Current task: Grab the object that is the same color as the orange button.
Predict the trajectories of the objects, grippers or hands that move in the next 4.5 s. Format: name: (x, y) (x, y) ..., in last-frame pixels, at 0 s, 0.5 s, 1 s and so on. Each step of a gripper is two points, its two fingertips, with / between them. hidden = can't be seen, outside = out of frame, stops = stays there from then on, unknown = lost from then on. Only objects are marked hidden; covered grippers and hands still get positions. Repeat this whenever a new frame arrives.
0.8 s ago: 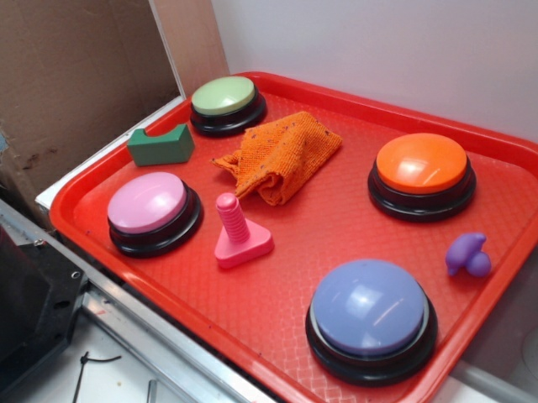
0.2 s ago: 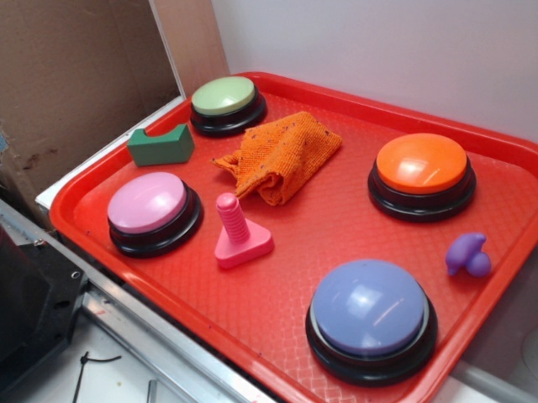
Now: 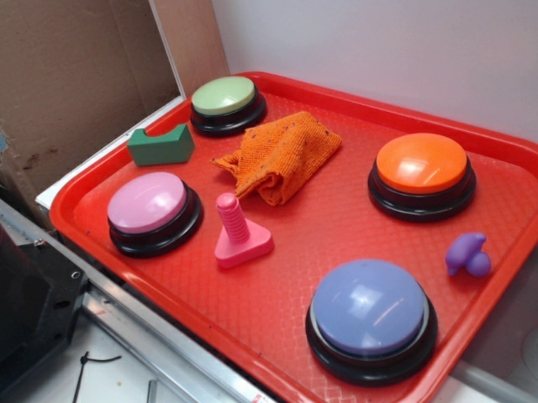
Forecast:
robot's right gripper: outside outside outside outside (232, 114)/(289, 136) (253, 157)/(304, 179) (260, 155)/(297, 172) (264, 130)/(311, 145) (270, 179)/(314, 202) (257, 181)/(293, 201)

